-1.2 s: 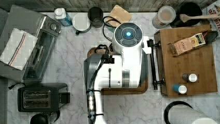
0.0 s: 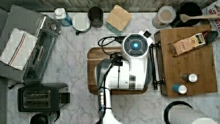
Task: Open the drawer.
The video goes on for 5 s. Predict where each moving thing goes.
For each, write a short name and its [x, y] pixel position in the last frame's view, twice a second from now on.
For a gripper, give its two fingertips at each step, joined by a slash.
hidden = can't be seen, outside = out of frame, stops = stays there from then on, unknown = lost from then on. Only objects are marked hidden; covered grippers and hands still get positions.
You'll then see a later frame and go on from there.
wooden drawer with black handle: [183, 63] [183, 63] [183, 63] [183, 63] [183, 63] [183, 63] [181, 63] [179, 63] [173, 64] [162, 65] [155, 65]
small bag of chips: hidden hidden hidden hidden hidden hidden hidden hidden hidden [156, 54] [150, 55]
pale wrapped snack bar: hidden hidden hidden hidden hidden hidden hidden hidden hidden [152, 79] [145, 80]
gripper: [139, 56]/[123, 56] [159, 55]/[142, 54] [171, 60]/[155, 59] [163, 64]/[147, 63] [160, 58]/[144, 59] [156, 61]/[142, 61] [153, 63]/[139, 65] [150, 63]/[137, 66] [144, 64]/[131, 64] [130, 65]/[117, 66] [121, 67]/[107, 67]

